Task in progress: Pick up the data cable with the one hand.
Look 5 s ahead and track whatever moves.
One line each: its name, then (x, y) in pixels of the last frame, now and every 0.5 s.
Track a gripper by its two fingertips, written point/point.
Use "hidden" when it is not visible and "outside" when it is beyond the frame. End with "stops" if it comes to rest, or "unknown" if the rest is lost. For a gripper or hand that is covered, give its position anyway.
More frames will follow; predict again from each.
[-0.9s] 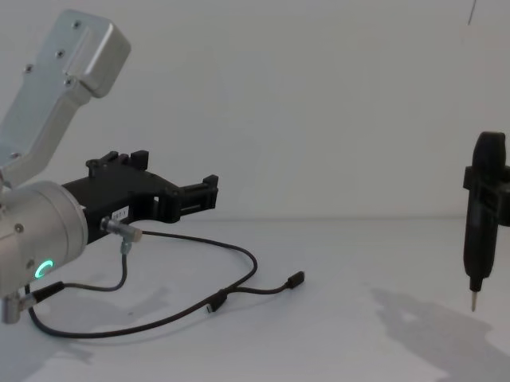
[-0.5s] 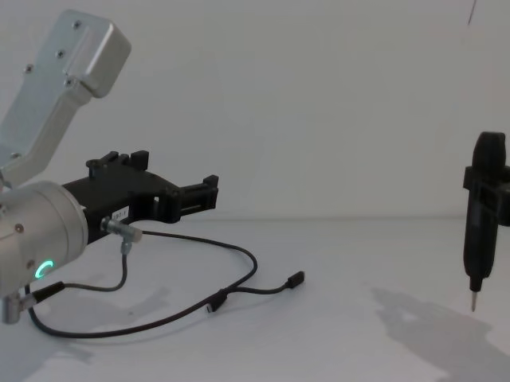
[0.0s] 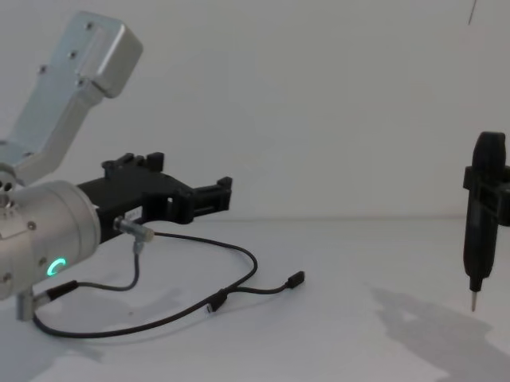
left gripper: (157, 165)/(226, 193) (208, 206)/(272, 232) (240, 255)/(301, 278) (248, 256)/(309, 278) (257, 258)/(316, 277) (267, 257)/(325, 275) (257, 260)/(315, 281) (250, 268)/(307, 291) (247, 280)/(301, 306) (255, 292)/(289, 310) (265, 302)/(277, 308)

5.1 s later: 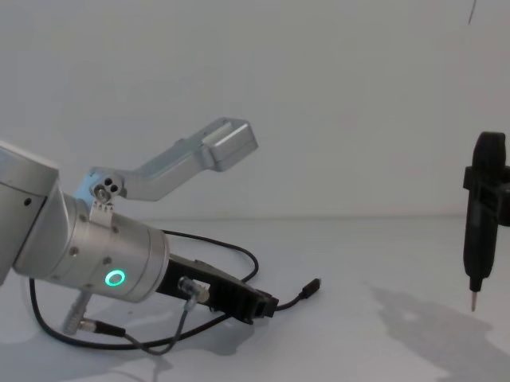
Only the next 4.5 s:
black data cable: (161, 286) (173, 282) (195, 278) (206, 276) (212, 276) stops
black test pen: (483, 215) (483, 215) (483, 215) (482, 169) (478, 123) (474, 105) (474, 110) (476, 119) (471, 125) (468, 127)
left gripper: (267, 304)/(274, 307) (288, 288)/(295, 291) (336, 261)/(342, 265) (358, 253)/(364, 256) (368, 250)/(374, 253) stops
right gripper: (469, 178)/(484, 193) (469, 178)/(484, 193) (469, 178)/(484, 193) (472, 131)/(485, 144) (471, 84)/(482, 94) (468, 65)/(478, 75) (467, 70)/(477, 80) (469, 79)/(479, 88) (464, 86)/(475, 94) (461, 87)/(473, 95)

